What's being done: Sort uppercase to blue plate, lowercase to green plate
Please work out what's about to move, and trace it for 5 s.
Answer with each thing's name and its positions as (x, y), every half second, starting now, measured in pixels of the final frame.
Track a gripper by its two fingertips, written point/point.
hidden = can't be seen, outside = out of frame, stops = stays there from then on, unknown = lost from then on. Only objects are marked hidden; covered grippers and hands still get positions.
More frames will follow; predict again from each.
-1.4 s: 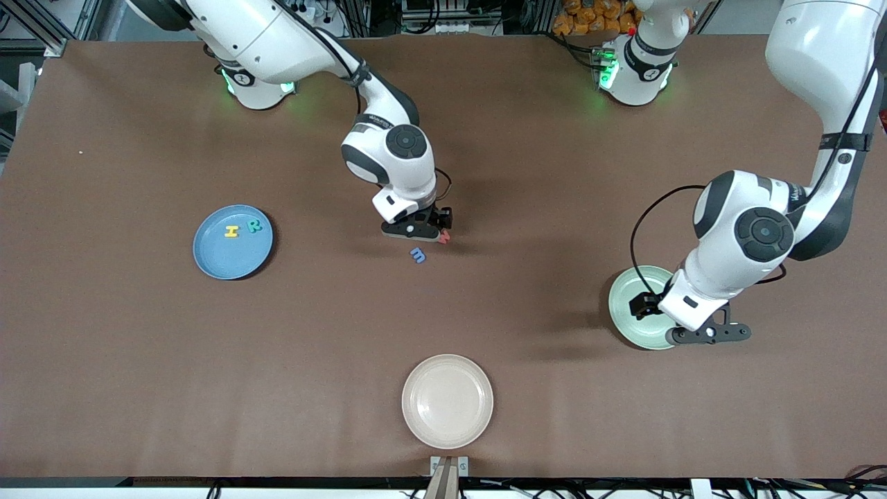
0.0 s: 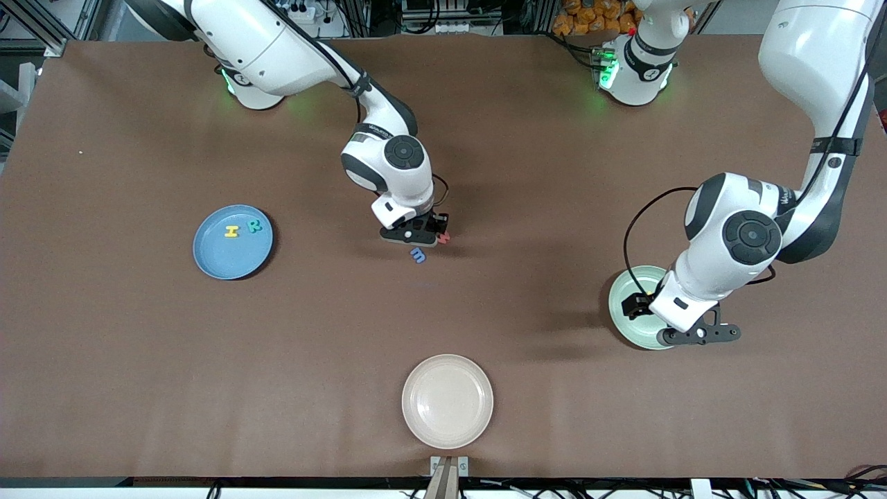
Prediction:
robot's left gripper: (632, 317)/(675, 314) (632, 317)/(676, 314) (632, 317)/(675, 314) (632, 317)/(675, 314) (632, 317)/(675, 314) (632, 317)/(675, 314) (627, 317)/(670, 314) (590, 310)/(632, 304) (536, 292)/(575, 279) (490, 269)/(524, 251) (465, 250)/(494, 228)
robot's right gripper: (409, 233)/(433, 236) (411, 233)/(431, 236) (412, 234)/(429, 236) (412, 233)/(429, 236) (414, 233)/(428, 235) (417, 231)/(429, 233) (409, 238)/(421, 239) (392, 244)/(405, 244) (350, 264)/(363, 261) (303, 279)/(317, 274) (249, 284)/(262, 277)

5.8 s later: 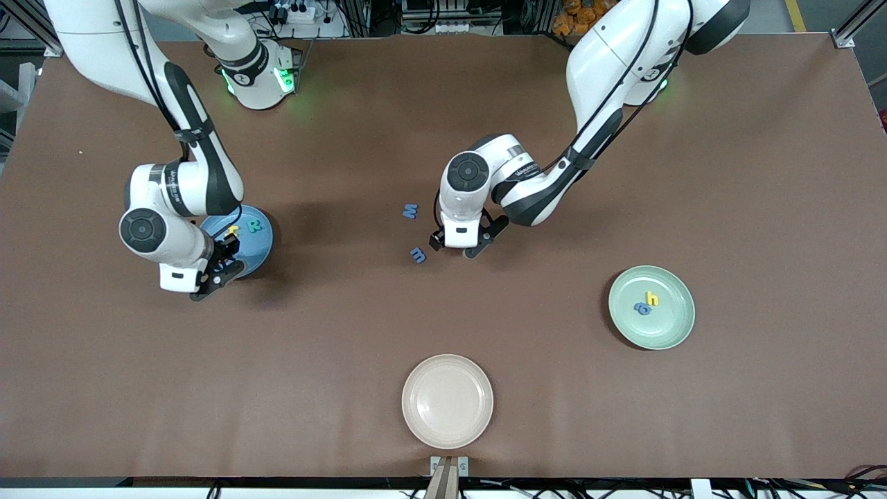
robot's left gripper: (441, 244)/(465, 221) (437, 248)/(457, 227) (438, 249)/(457, 229) (436, 247)/(455, 228) (435, 247)/(452, 228) (434, 244)/(451, 227) (436, 243)/(449, 229) (437, 242)/(447, 232) (445, 256)/(455, 245) (487, 272)/(499, 262) (548, 291)/(562, 282)
robot's right gripper: (219, 266)/(230, 258) (203, 257)/(214, 248) (208, 247)/(218, 239) (206, 249)/(222, 235) (206, 250)/(224, 235) (200, 254)/(220, 239) (200, 258)/(224, 243) (221, 252)/(248, 240) (258, 239)/(288, 230) (319, 210)/(352, 207) (371, 197)/(400, 197)

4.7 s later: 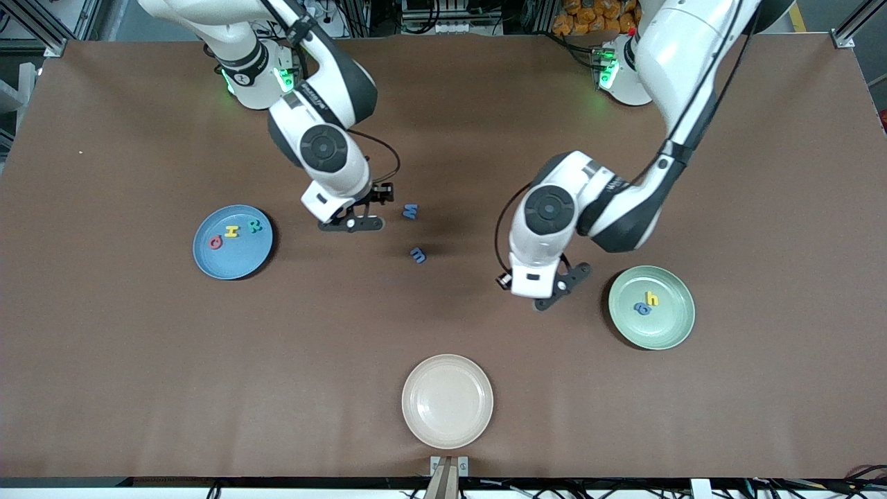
robot's left gripper: (514, 281)/(526, 271) (575, 295)/(590, 286) (624, 294)/(640, 288) (658, 297)/(673, 293) (650, 295)/(671, 289) (646, 304)/(685, 295) (614, 292)/(657, 285) (606, 291)/(649, 284) (572, 283)/(613, 272) (512, 268)/(549, 249) (480, 265)/(513, 242)
robot's right gripper: (348, 202)/(380, 201) (380, 196)/(408, 197) (389, 200)/(415, 201) (399, 204)/(424, 205) (396, 208)/(419, 210) (398, 210)/(419, 213) (402, 211)/(417, 213) (404, 211)/(416, 213) (403, 212)/(415, 214) (384, 223)/(397, 225) (367, 229)/(380, 229)

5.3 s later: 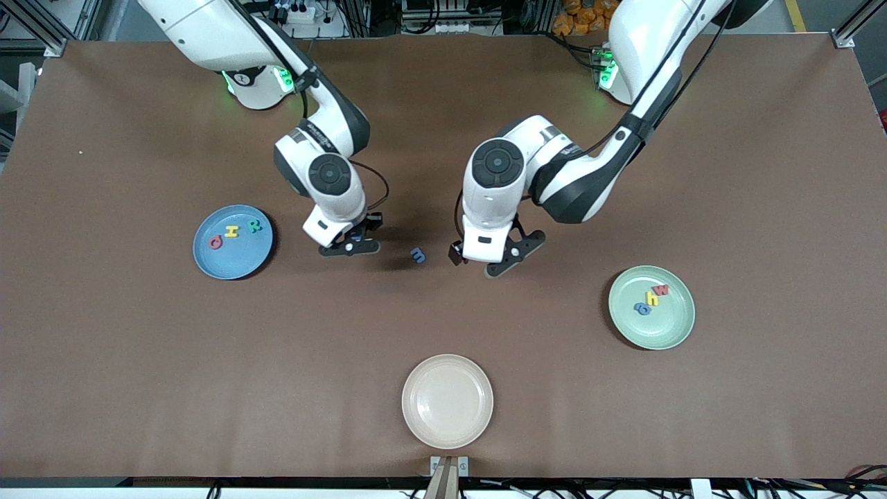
blue uppercase letter M: hidden hidden (250, 266) (239, 260) (241, 253) stops
robot's left gripper: (464, 260)/(497, 236) (449, 262)/(481, 240) (430, 266)/(463, 246) (418, 265)/(449, 246) (411, 262)/(443, 246) (410, 261)/(438, 246) (410, 258)/(435, 246) stops
robot's right gripper: (349, 234)/(362, 232) (296, 254)/(310, 251) (241, 267)/(254, 262) (229, 253)/(241, 246) (231, 254)/(242, 247) (229, 254)/(247, 243) (216, 258)/(242, 242) (180, 260)/(211, 244) (132, 251)/(172, 240) (98, 223)/(150, 216) (60, 206)/(117, 201)

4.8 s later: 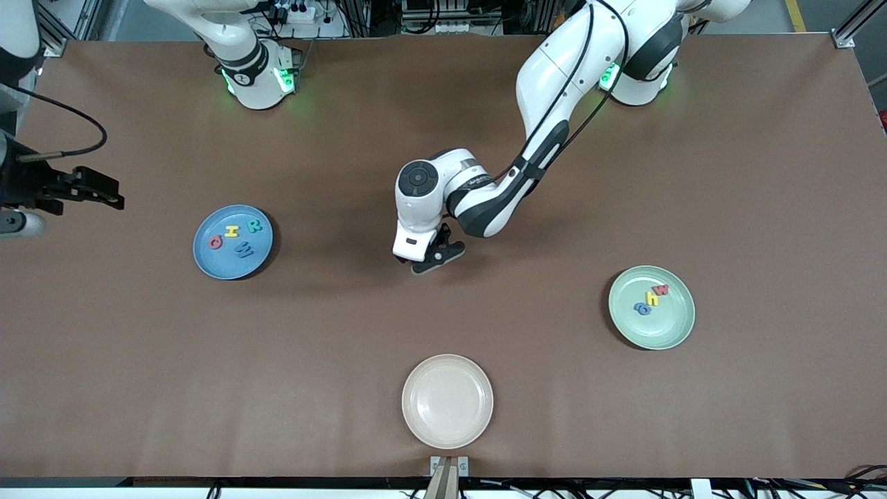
blue lowercase letter m: hidden hidden hidden hidden hidden hidden (653, 292) (640, 298) (628, 303) stops
robot's left gripper: (412, 260)/(431, 251) (413, 260)/(430, 251) (416, 259)/(426, 255) (426, 272)/(436, 266) (494, 287)/(505, 280) (603, 295)/(616, 291) (667, 307)/(680, 305) (642, 301)/(654, 300) (638, 304)/(673, 301) (685, 297)/(733, 292) (723, 274)/(778, 267)
robot's right gripper: (67, 210)/(123, 205) (55, 205)/(113, 200) (49, 201)/(107, 198) (44, 200)/(102, 198) (40, 204)/(101, 201) (35, 201)/(96, 199) (52, 198)/(111, 195) (53, 198)/(112, 195) (55, 198)/(114, 195) (62, 199)/(121, 195) (66, 199)/(124, 195)

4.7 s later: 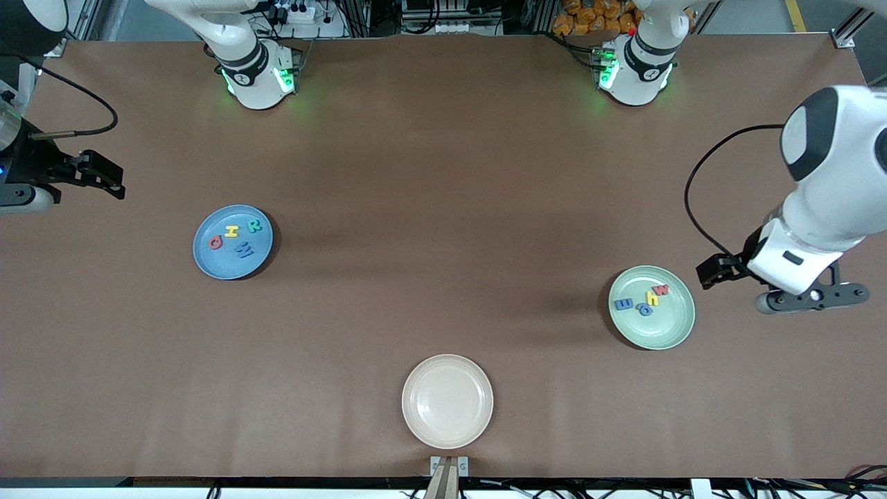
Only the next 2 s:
robot's left gripper: (707, 285)/(759, 279) (734, 255)/(793, 248) (740, 226)/(800, 220) (735, 202)/(795, 196) (735, 196)/(794, 190)

